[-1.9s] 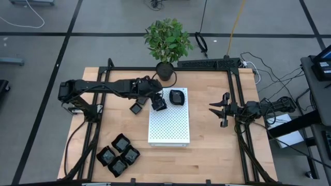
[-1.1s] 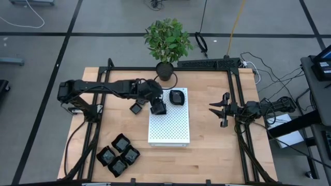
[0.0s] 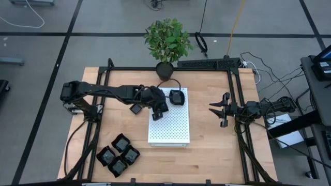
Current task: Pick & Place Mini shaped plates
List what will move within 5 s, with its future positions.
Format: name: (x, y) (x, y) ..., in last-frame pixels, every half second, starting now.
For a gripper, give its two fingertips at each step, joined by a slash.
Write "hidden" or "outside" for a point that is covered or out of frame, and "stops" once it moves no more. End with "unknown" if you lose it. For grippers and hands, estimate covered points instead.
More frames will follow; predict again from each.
small black square dish: (161, 106) (161, 106) (161, 106) (161, 107) (161, 107) (163, 111) (164, 115) stops
robot's left gripper: (164, 103)/(165, 106) (163, 99)/(164, 102) (164, 102)/(165, 105) (164, 104)/(164, 107) (160, 95)/(161, 98) (160, 97)/(162, 100) (161, 100)/(162, 103) (155, 97)/(157, 99) (159, 107)/(160, 110) stops

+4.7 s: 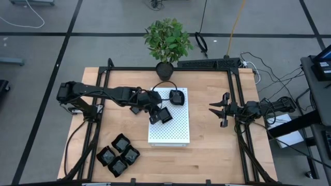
robot's left gripper: (160, 109)/(161, 110) (162, 109)/(162, 109) (162, 109)/(162, 109) (160, 106)/(160, 106) (163, 110)/(163, 110) (164, 108)/(164, 109) (163, 106)/(164, 110) (140, 91)/(143, 94) (135, 94)/(140, 97) (136, 95)/(140, 97) (137, 98)/(140, 100)

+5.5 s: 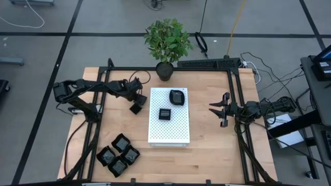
small black square dish: (141, 100) (140, 100) (140, 100) (140, 92) (140, 85) (152, 95) (161, 106) (164, 113) stops
robot's left gripper: (136, 98)/(139, 99) (136, 98)/(138, 99) (137, 99)/(137, 99) (137, 93)/(137, 93) (136, 84)/(136, 84) (149, 91)/(149, 91) (160, 106)/(160, 106) (164, 109)/(164, 109) (166, 109)/(166, 109) (166, 108)/(166, 109) (164, 104)/(164, 104)

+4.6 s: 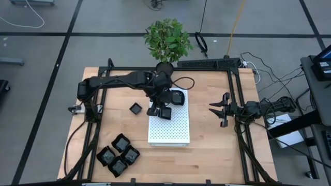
robot's left gripper: (165, 108)/(165, 108) (163, 104)/(163, 104) (160, 103)/(160, 103) (163, 106)/(163, 106) (165, 107)/(165, 108) (166, 99)/(164, 103) (148, 93)/(149, 97) (136, 102)/(139, 104) (130, 103)/(133, 104) (132, 105)/(135, 106) (136, 106)/(138, 108)

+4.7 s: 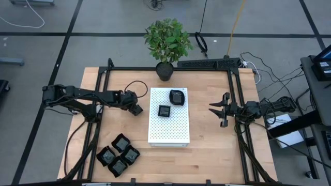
small black square dish: (137, 110) (136, 111) (136, 112) (137, 112) (138, 112) (139, 111) (143, 96) (159, 99) (166, 105) (163, 107) (164, 111)
robot's left gripper: (133, 105)/(135, 107) (136, 107)/(138, 109) (134, 107)/(137, 109) (135, 107)/(138, 109) (136, 108)/(138, 110) (137, 108)/(137, 109) (133, 93)/(133, 93) (159, 97)/(159, 97) (164, 102)/(164, 102) (159, 105)/(159, 105) (160, 109)/(161, 109)

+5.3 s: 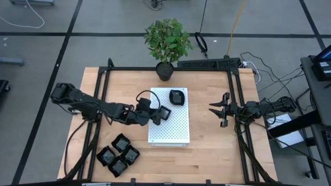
small black square dish: (164, 114) (163, 114) (163, 114) (163, 112) (162, 106) stops
small black square dish: (164, 113) (163, 113) (163, 113) (163, 111) (162, 106) stops
small black square dish: (164, 113) (163, 113) (163, 113) (163, 111) (162, 105) stops
black wavy-edged plate: (121, 143) (121, 143) (121, 143) (121, 143) (121, 143) (121, 143) (121, 143) (121, 143) (121, 142) (123, 137) (126, 127)
robot's left gripper: (161, 109)/(162, 110) (159, 108)/(161, 112) (168, 127)/(168, 127) (169, 119)/(169, 119) (168, 112)/(168, 112) (151, 113)/(151, 114) (118, 128)/(119, 128) (114, 132)/(119, 134) (116, 135)/(121, 137) (119, 134)/(119, 134) (125, 117)/(126, 117)

